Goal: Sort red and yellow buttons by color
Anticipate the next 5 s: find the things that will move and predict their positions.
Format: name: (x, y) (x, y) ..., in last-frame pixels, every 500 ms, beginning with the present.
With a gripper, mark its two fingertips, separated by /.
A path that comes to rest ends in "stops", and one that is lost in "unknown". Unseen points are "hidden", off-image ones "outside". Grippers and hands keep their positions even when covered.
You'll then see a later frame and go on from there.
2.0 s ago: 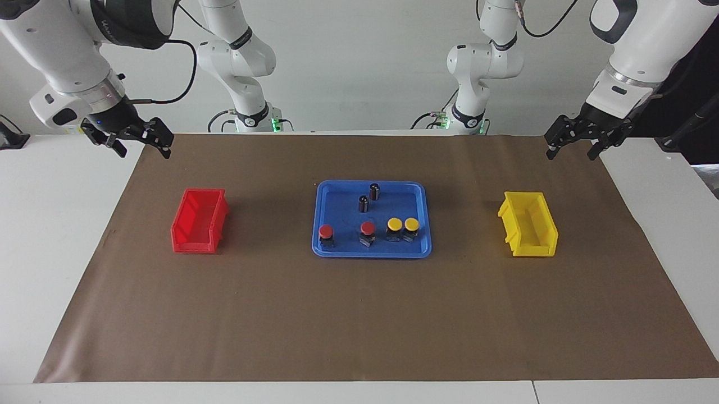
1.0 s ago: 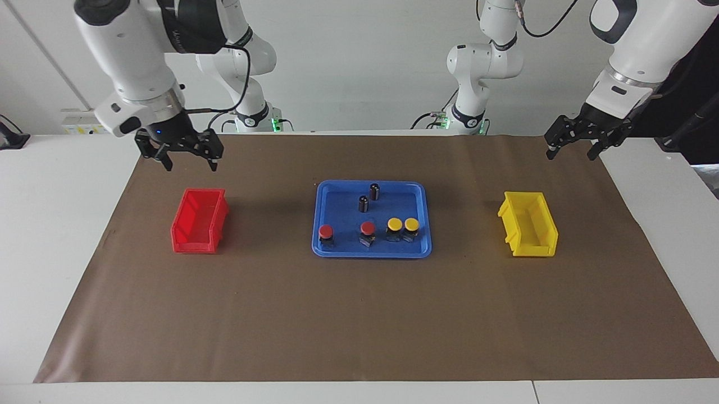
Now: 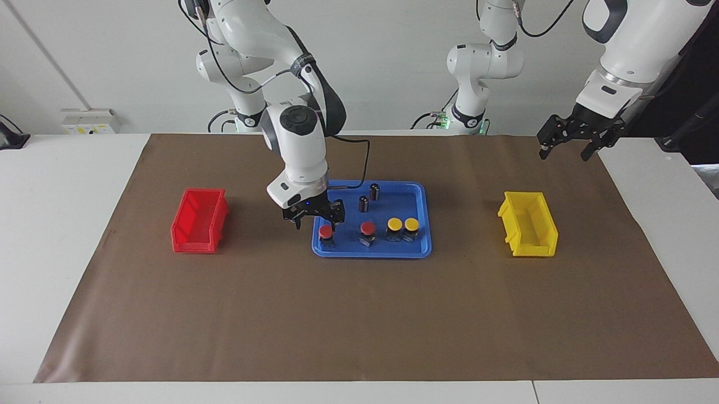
red button: (326, 236) (326, 236) (314, 232) (279, 222) (217, 209) (193, 206) (201, 207) stops
yellow button: (411, 229) (411, 229) (411, 229) (411, 229) (411, 229) (411, 229) (411, 229) (411, 229) (412, 230) (424, 222) (471, 207)
robot's left gripper: (545, 157)/(584, 157) (546, 157)/(584, 157) (486, 177)/(516, 176) (419, 203)/(446, 201) (407, 225)/(429, 223) (406, 227)/(428, 225) (406, 228)/(427, 227) (403, 227)/(424, 226) (404, 227)/(418, 226) (408, 221)/(422, 220) (499, 198)/(515, 198)
robot's right gripper: (301, 228)/(333, 230) (309, 233)/(336, 234) (315, 233)/(333, 234) (297, 227)/(312, 227) (188, 200)/(204, 199) (183, 204)/(198, 203) (192, 206)/(207, 204) (190, 207)/(203, 206) (191, 207)/(205, 206) (179, 203)/(203, 201) (237, 191)/(275, 192)

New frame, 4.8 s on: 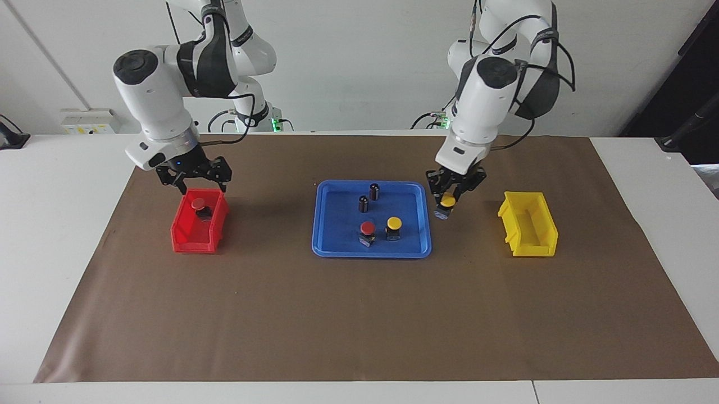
red button: (367, 233) (367, 233) (367, 233) (367, 233) (367, 233) (366, 233) (352, 233) (291, 230) (213, 226) (192, 226) (195, 228)
yellow button: (445, 206) (502, 209) (536, 211) (526, 214) stops
yellow button: (393, 229) (393, 229) (393, 229) (393, 229) (393, 229) (393, 229) (393, 229) (393, 229) (393, 229) (394, 229) (407, 225)
robot's left gripper: (440, 202)/(455, 200) (538, 201)/(553, 200) (529, 208)/(543, 207) (523, 210)/(536, 209) (524, 207)/(543, 206) (540, 160)/(580, 162) (451, 215)/(486, 215) (388, 225)/(420, 225) (381, 224)/(410, 223) (381, 227)/(409, 225) (390, 228)/(403, 227)
robot's right gripper: (185, 193)/(220, 191) (305, 202)/(341, 204) (349, 217)/(380, 218) (349, 225)/(377, 225) (350, 227)/(376, 227) (352, 229)/(374, 229) (356, 230)/(369, 230) (279, 225)/(295, 225) (186, 221)/(203, 220) (176, 223)/(192, 222) (184, 226)/(200, 224)

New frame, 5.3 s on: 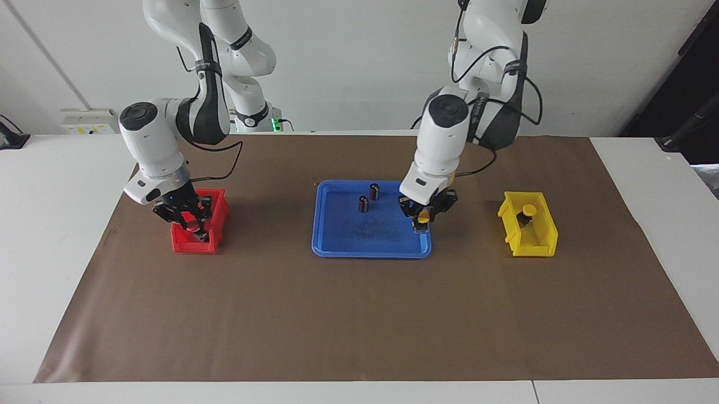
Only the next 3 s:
yellow button: (421, 221) (541, 217) (535, 224) (544, 226) (537, 230) (541, 235) (540, 236)
robot's left gripper: (420, 221)/(435, 220) (545, 211)/(562, 210) (533, 221)/(549, 221) (543, 223)/(558, 223) (534, 227)/(549, 227) (535, 230)/(557, 230) (543, 219)/(576, 219)
robot's right gripper: (186, 228)/(201, 226) (189, 229)/(204, 227) (166, 216)/(202, 210) (129, 152)/(170, 149) (118, 148)/(159, 147) stops

